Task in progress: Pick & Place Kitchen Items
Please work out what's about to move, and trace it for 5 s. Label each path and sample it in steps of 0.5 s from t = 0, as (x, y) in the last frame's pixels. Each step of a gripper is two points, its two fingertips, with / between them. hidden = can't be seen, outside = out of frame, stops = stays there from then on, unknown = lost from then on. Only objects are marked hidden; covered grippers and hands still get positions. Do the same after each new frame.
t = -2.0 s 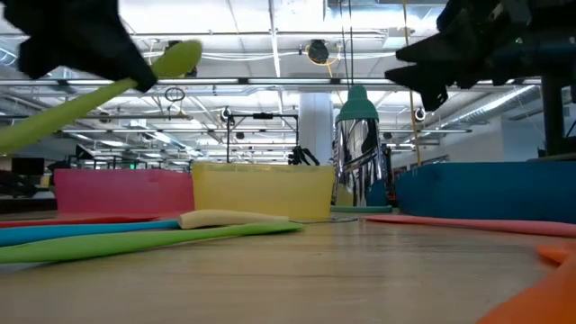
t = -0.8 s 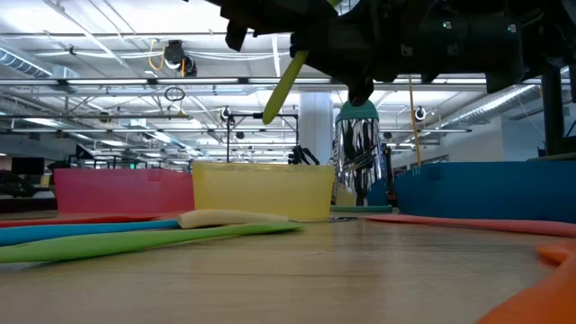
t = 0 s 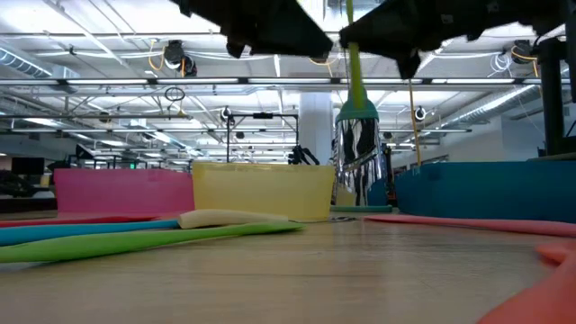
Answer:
lime green spoon: (354, 47) (437, 95) (466, 144) hidden hidden hidden hidden hidden hidden hidden hidden
robot's left gripper: (320, 50)/(328, 45) (302, 89)/(312, 88) (302, 96)/(312, 95) (301, 100)/(311, 99) (290, 113)/(298, 114) (222, 110)/(226, 109) (161, 77)/(163, 72) (34, 164)/(39, 157) outside outside outside
robot's right gripper: (340, 36)/(340, 40) (428, 100)/(430, 102) (483, 150)/(488, 150) (504, 200)/(509, 200) (465, 186)/(473, 186) (407, 101)/(409, 109) (390, 50)/(386, 62) (368, 62)/(365, 74) stops

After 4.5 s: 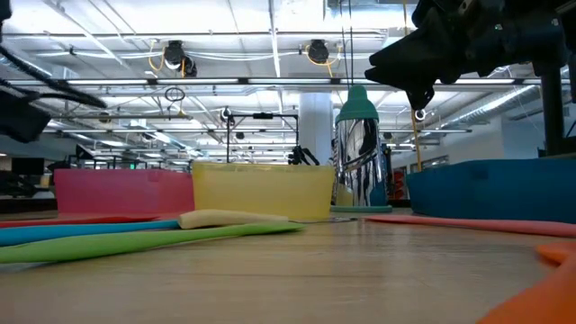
wooden-handled metal utensil: hidden hidden hidden (65, 184) (115, 148) (132, 136) (140, 148) hidden hidden hidden hidden
robot's left gripper: outside outside outside (90, 182)/(91, 182) (152, 147)/(153, 146) (149, 128)/(151, 130) (159, 169)/(160, 170) (138, 192)/(141, 193) (139, 193)/(142, 194) (139, 192)/(147, 194) (158, 159)/(165, 159)

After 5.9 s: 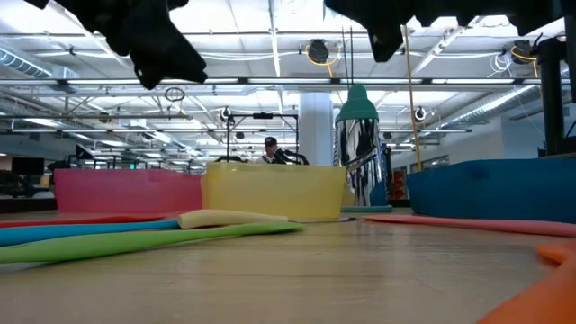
wooden-handled metal utensil: (263, 219) (263, 219) (263, 219) (263, 219) (275, 220) (283, 221) (284, 215) (255, 171) (225, 126) (190, 142) (156, 157)
blue plastic knife: (83, 230) (83, 230) (83, 230) (83, 230) (88, 230) (93, 229) stops
robot's left gripper: (208, 77)/(206, 67) (213, 173)/(211, 164) (214, 199)/(216, 198) (214, 200)/(217, 198) (210, 228)/(211, 229) (213, 241)/(212, 244) (214, 241)/(213, 245) (211, 188)/(210, 187) (170, 119)/(169, 117) (143, 101)/(146, 100) (91, 137)/(97, 139)

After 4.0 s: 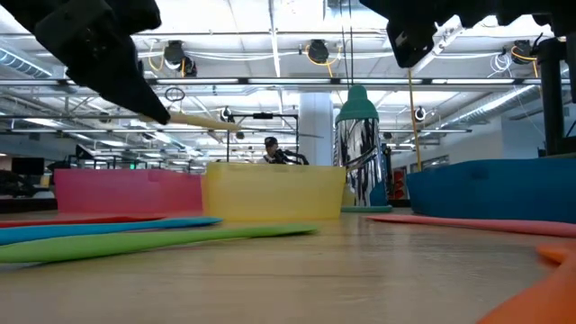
wooden-handled metal utensil: (225, 126) (190, 142) (156, 157) (121, 173) hidden hidden hidden hidden hidden hidden hidden
robot's left gripper: (170, 119)/(169, 117) (143, 101)/(146, 100) (91, 137)/(97, 139) (76, 168)/(83, 171) (95, 175)/(102, 179) (94, 179)/(101, 182) (94, 179)/(101, 183) (96, 178)/(102, 182) (98, 178)/(103, 182) (103, 181)/(108, 185) (102, 183)/(106, 186)

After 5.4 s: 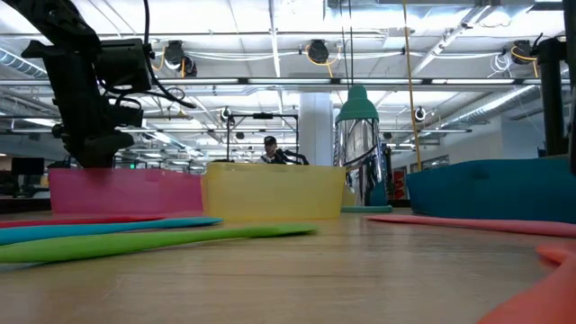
wooden-handled knife: hidden hidden hidden (370, 75) (308, 102) (303, 118) (297, 113) (291, 103) (293, 105) (289, 112) (256, 111)
robot's left gripper: (102, 183)/(107, 186) (126, 175)/(133, 175) (195, 119)/(199, 114) (199, 90)/(200, 79) (216, 104)/(214, 89) (236, 121)/(235, 108) (242, 117)/(242, 105) (243, 120)/(244, 115) (245, 125)/(246, 120) (248, 132)/(250, 129) (218, 120)/(220, 118)
robot's right gripper: outside outside outside/(544, 30) (333, 56)/(325, 52) (275, 124)/(270, 116) (271, 127)/(265, 118) (259, 110)/(255, 101) (256, 108)/(252, 99) (256, 107)/(254, 100) stops

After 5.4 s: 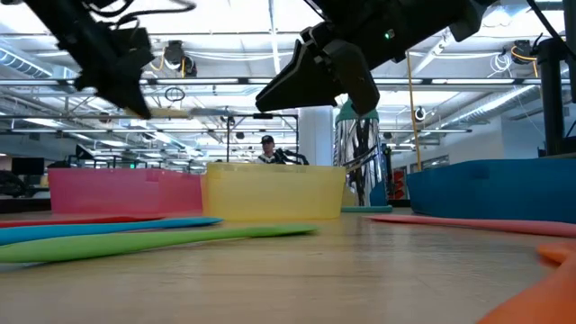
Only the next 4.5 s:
wooden-handled knife: (187, 113) (126, 166) (128, 175) hidden hidden hidden hidden hidden hidden hidden
robot's left gripper: (147, 119)/(150, 119) (91, 167)/(95, 167) (89, 175)/(94, 176) (124, 190)/(128, 190) (122, 194)/(129, 197) (140, 169)/(148, 170) (171, 123)/(175, 117) (169, 115)/(169, 106) (138, 180)/(140, 176) (133, 211)/(140, 212)
robot's right gripper: (257, 104)/(258, 100) (246, 90)/(246, 88) (231, 52)/(231, 56) (233, 57)/(233, 63) (234, 60)/(234, 66) (234, 60)/(234, 66) (234, 60)/(234, 66) (234, 58)/(235, 67) (233, 55)/(236, 70) (234, 53)/(236, 68)

